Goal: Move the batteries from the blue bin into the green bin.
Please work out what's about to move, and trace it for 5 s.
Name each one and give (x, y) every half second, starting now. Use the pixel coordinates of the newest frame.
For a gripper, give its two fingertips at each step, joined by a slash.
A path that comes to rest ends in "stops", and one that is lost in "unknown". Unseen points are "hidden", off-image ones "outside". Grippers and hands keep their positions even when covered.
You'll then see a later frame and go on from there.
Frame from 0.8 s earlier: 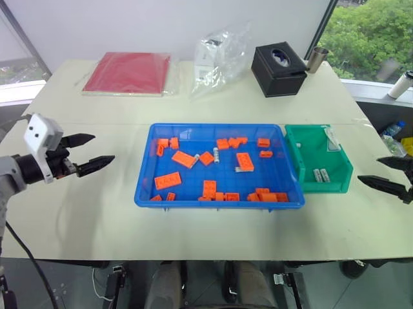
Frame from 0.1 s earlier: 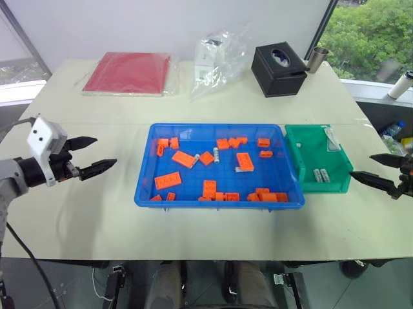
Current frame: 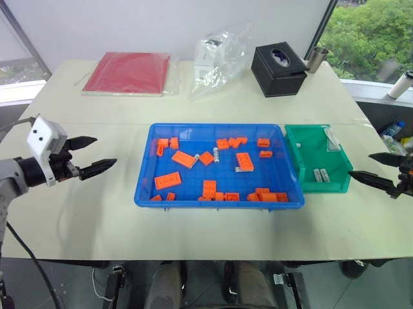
white battery: (194, 160) (188, 161) hidden hidden hidden hidden (298, 158) hidden hidden hidden (301, 161)
white battery: (216, 155) (210, 154) hidden hidden hidden hidden (211, 154) (211, 154) (212, 154) (212, 154) (262, 134)
long orange brick: (184, 159) (177, 160) (179, 159) (177, 159) (162, 169) stops
square orange brick: (206, 158) (200, 158) (201, 158) hidden hidden hidden (201, 158) (202, 156) (203, 155) (203, 153) (185, 164)
left gripper: (97, 139)/(117, 160) (116, 142)/(132, 169) (116, 146)/(131, 173) (116, 145)/(132, 171) (118, 141)/(134, 166) (128, 139)/(143, 165) (140, 138)/(154, 164) (141, 137)/(154, 163) (143, 138)/(156, 164) (145, 138)/(158, 165) (154, 143)/(166, 172)
right gripper: (368, 156)/(348, 172) (272, 104)/(259, 129) (181, 140)/(169, 160) (176, 156)/(172, 167) (160, 158)/(153, 177) (224, 143)/(210, 160) (309, 122)/(285, 136) (279, 124)/(262, 140) (245, 138)/(235, 150) (210, 152)/(208, 160) (265, 135)/(263, 139)

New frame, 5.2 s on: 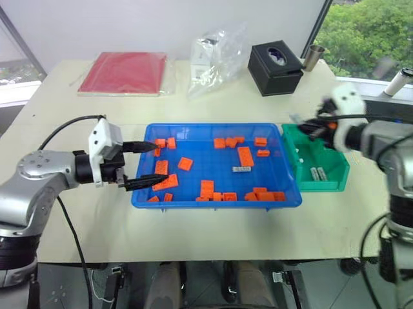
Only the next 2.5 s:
white battery: (297, 120) (308, 159) hidden hidden (311, 160) (311, 160)
white battery: (241, 169) (239, 169) (240, 169) (241, 170) (252, 136) (310, 171)
left gripper: (158, 146)/(169, 176) (172, 149)/(177, 180) (170, 152)/(177, 183) (168, 153)/(176, 184) (169, 152)/(176, 184) (169, 147)/(178, 178)
right gripper: (301, 122)/(297, 126) (314, 120)/(300, 134) (266, 145)/(260, 161) (237, 165)/(236, 178) (252, 135)/(250, 139) (323, 136)/(303, 151)

